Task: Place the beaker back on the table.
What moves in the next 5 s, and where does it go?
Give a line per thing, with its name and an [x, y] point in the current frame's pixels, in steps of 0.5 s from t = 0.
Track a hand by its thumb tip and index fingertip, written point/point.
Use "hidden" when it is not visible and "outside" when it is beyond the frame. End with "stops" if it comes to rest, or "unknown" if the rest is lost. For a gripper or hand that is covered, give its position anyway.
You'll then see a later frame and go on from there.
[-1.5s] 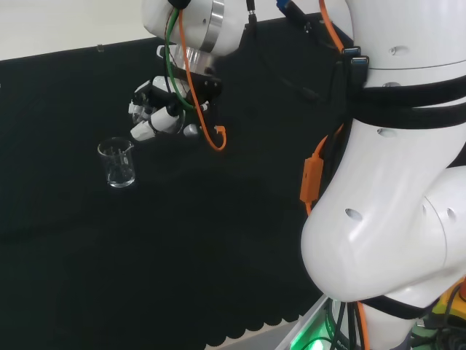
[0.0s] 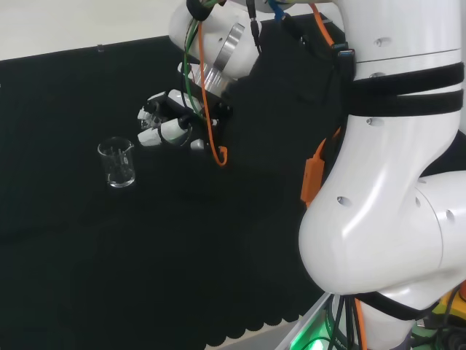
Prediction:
clear glass beaker: [167, 127] [164, 125] [162, 126] [163, 129] [164, 132] [165, 133] [165, 136] [165, 138] [164, 138] stops
black and white robot hand: [142, 139]/[141, 116] [139, 139]/[138, 116] [137, 141]/[137, 118] [138, 144]/[138, 121] [140, 145]/[139, 123] [140, 146]/[140, 123] [140, 148]/[141, 125] [140, 149]/[141, 127] [140, 150]/[141, 128] [141, 151]/[141, 130] [141, 153]/[141, 132]

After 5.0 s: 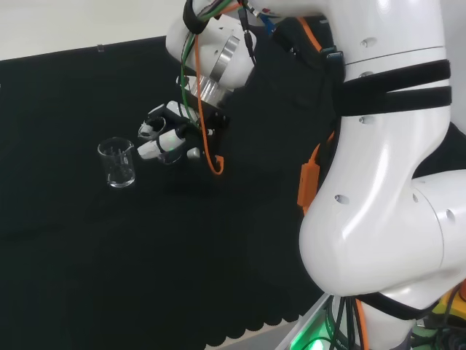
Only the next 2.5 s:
black and white robot hand: [141, 153]/[141, 132] [145, 154]/[145, 125] [146, 152]/[146, 122] [147, 149]/[147, 118] [148, 144]/[148, 112] [149, 137]/[149, 103]

